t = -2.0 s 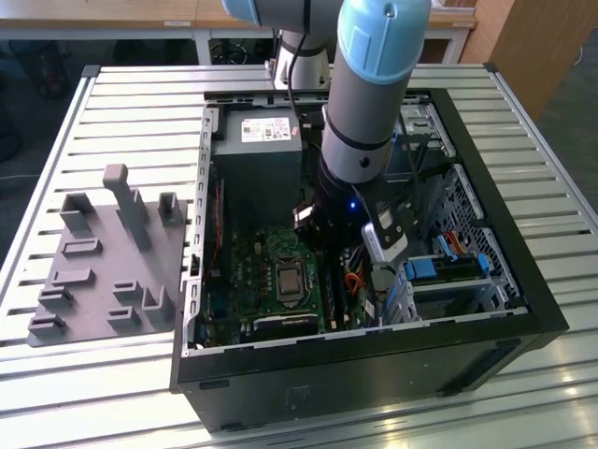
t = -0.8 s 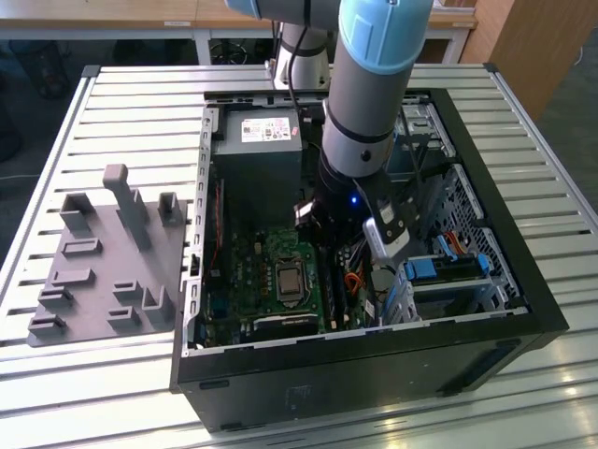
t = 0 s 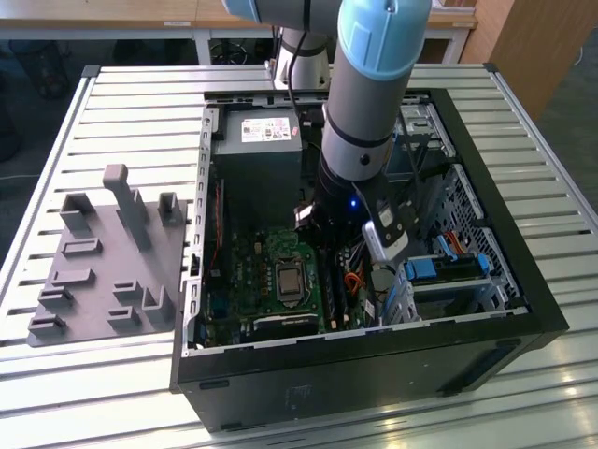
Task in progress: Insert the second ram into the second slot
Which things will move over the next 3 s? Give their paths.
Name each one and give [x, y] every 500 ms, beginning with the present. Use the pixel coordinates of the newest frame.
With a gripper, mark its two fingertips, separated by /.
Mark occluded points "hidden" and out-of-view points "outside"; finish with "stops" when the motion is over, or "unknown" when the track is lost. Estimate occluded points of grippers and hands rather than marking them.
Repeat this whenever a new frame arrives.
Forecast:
black robot gripper: [332, 269]/[336, 269] [332, 270]/[336, 270] [332, 270]/[336, 270] [332, 267]/[337, 267] [333, 261]/[337, 261] stops

